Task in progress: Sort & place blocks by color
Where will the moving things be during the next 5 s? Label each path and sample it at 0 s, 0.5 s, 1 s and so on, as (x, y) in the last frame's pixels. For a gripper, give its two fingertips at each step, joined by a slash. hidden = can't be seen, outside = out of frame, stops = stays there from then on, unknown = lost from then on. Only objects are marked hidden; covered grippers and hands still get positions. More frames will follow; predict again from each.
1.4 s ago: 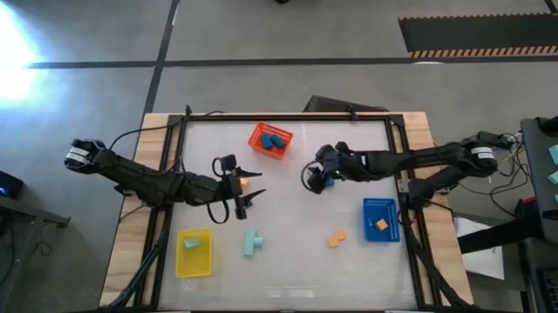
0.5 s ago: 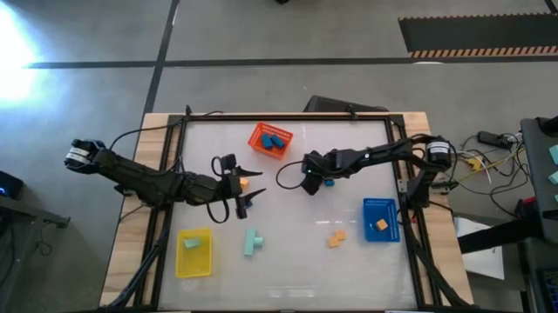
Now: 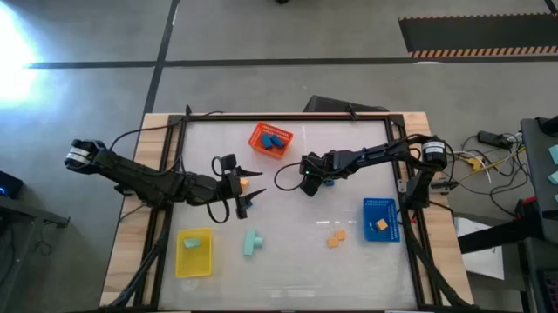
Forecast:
robot's left gripper: (262, 173)/(265, 187) (263, 174)/(266, 187) (270, 182)/(273, 195) (283, 187)/(286, 201) (298, 188)/(300, 202) (300, 187)/(302, 199) (299, 189)/(301, 197) (298, 194)/(299, 201) (241, 213)/(244, 219) (192, 246)/(197, 251) (186, 250)/(193, 258)
robot's right gripper: (312, 175)/(317, 170) (304, 175)/(307, 171) (286, 183)/(287, 177) (294, 192)/(293, 185) (294, 193)/(293, 187) (294, 195)/(294, 188) (294, 197)/(293, 187) (299, 194)/(299, 181) (311, 182)/(313, 170) stops

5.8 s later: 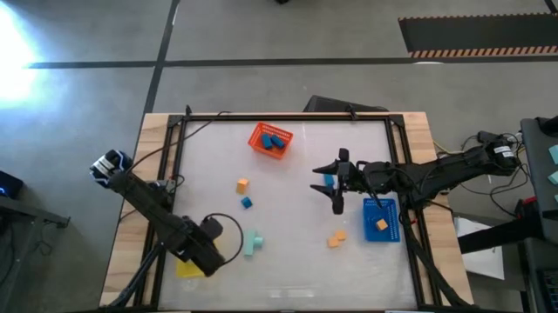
orange rectangular block: (242, 184) (242, 184) hidden hidden hidden hidden hidden hidden (281, 183) (285, 194) (288, 202)
robot's left gripper: (203, 244)/(209, 253) (229, 211)/(236, 219) (238, 188)/(245, 195) (239, 183)/(246, 189) (239, 183)/(247, 190) (237, 180)/(248, 189) (240, 181)/(247, 187) (251, 178)/(255, 182) (281, 181)/(284, 187) (282, 201)/(283, 209) (281, 205)/(282, 214)
robot's right gripper: (310, 184)/(312, 172) (327, 203)/(326, 190) (329, 210)/(328, 197) (329, 210)/(328, 197) (329, 210)/(328, 197) (329, 210)/(327, 197) (329, 210)/(327, 197) (328, 210)/(326, 196) (307, 206)/(307, 192) (301, 220)/(303, 207) (298, 219)/(298, 203)

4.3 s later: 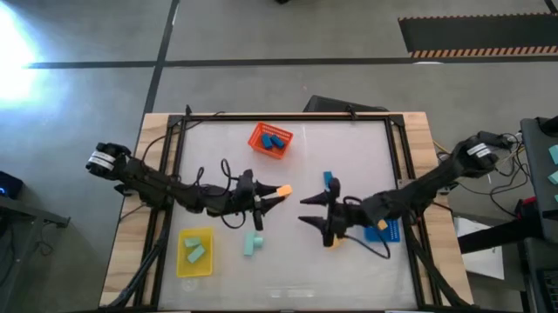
orange rectangular block: (284, 190) (287, 198) (289, 206) (291, 214) (296, 213) hidden hidden hidden hidden hidden hidden
robot's left gripper: (282, 190)/(284, 196) (281, 208)/(282, 217) (282, 206)/(283, 215) (290, 209)/(291, 219) (296, 208)/(297, 217) (296, 206)/(297, 216) (294, 199)/(297, 217) (284, 196)/(286, 214) (283, 196)/(286, 213) (283, 197)/(286, 214) (278, 185)/(283, 203)
robot's right gripper: (299, 216)/(300, 203) (301, 218)/(303, 203) (297, 217)/(295, 202) (295, 218)/(293, 203) (294, 218)/(293, 203) (294, 215)/(293, 207) (294, 215)/(294, 207) (353, 205)/(355, 200) (377, 213)/(381, 207) (363, 212)/(370, 202) (330, 182)/(340, 175)

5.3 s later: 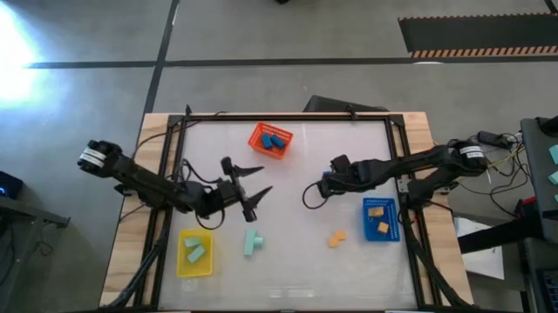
blue rectangular block: (329, 178) hidden hidden hidden (304, 159) (289, 151) (274, 144) (270, 143) (272, 146) stops
robot's left gripper: (264, 168)/(272, 185) (253, 163)/(261, 180) (250, 161)/(258, 178) (251, 162)/(258, 179) (247, 161)/(255, 178) (246, 165)/(253, 183) (246, 168)/(252, 186) (246, 168)/(252, 186) (252, 173)/(257, 191) (253, 180)/(258, 196) (253, 180)/(258, 196)
robot's right gripper: (329, 180)/(340, 176) (320, 187)/(333, 182) (321, 185)/(332, 182) (324, 182)/(329, 181) (295, 156)/(300, 154) (275, 141)/(279, 137) (272, 143)/(277, 138) (275, 145)/(282, 138) (289, 181)/(294, 172) (297, 206)/(300, 198) (303, 229)/(304, 220)

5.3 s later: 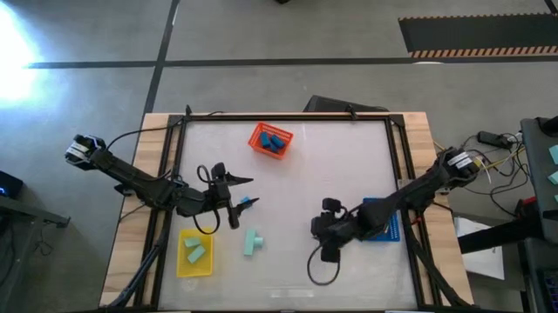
robot's right gripper: (314, 237)/(314, 228) (329, 250)/(329, 237) (335, 251)/(334, 237) (335, 250)/(334, 238) (332, 247)/(332, 241) (334, 244)/(335, 238) (364, 224)/(367, 219) (375, 222)/(380, 220) (372, 223)/(382, 220) (349, 206)/(357, 200) (311, 199)/(315, 188)

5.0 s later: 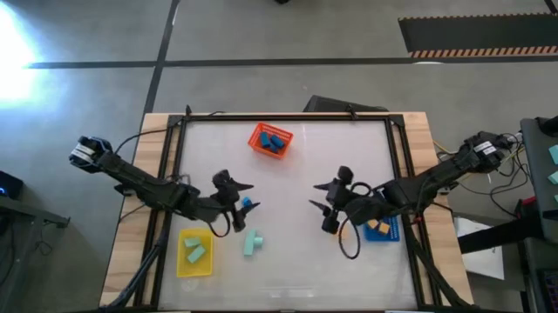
robot's left gripper: (254, 187)/(259, 202) (241, 192)/(249, 204) (241, 192)/(249, 203) (246, 198)/(251, 206) (248, 200)/(250, 203) (247, 202)/(246, 205) (252, 201)/(246, 213) (253, 199)/(246, 209) (252, 199)/(249, 205) (272, 156)/(272, 163) (263, 127)/(266, 132)

